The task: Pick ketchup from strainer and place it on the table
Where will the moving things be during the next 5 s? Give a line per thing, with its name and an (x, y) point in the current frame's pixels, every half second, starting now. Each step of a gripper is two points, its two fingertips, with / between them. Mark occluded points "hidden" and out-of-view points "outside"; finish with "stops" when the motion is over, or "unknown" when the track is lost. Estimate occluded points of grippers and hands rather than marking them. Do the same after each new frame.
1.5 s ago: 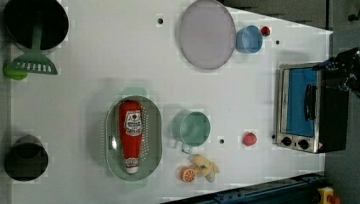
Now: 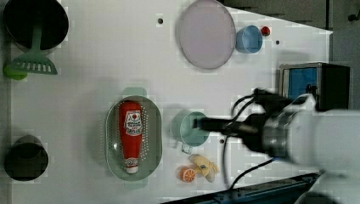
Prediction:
red ketchup bottle: (131, 134) (131, 134) (131, 134) (131, 134) (132, 133) (138, 143) (160, 147) (211, 118) (270, 87) (298, 86) (274, 103)
black robot gripper: (195, 123)/(216, 126) (135, 140)/(158, 145) (128, 134)/(149, 136) (125, 133)/(145, 134) (125, 130)/(140, 131) (128, 135)/(142, 137) (149, 138)/(164, 140) (201, 109)/(216, 110) (260, 79)/(275, 79) (290, 76)/(303, 78) (267, 94)/(280, 96)

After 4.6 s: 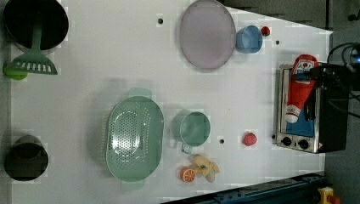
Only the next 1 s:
red ketchup bottle: (301, 86) (270, 104) (238, 106)
black robot gripper: (293, 77)/(306, 78) (263, 96)/(276, 98) (231, 99)/(244, 100)

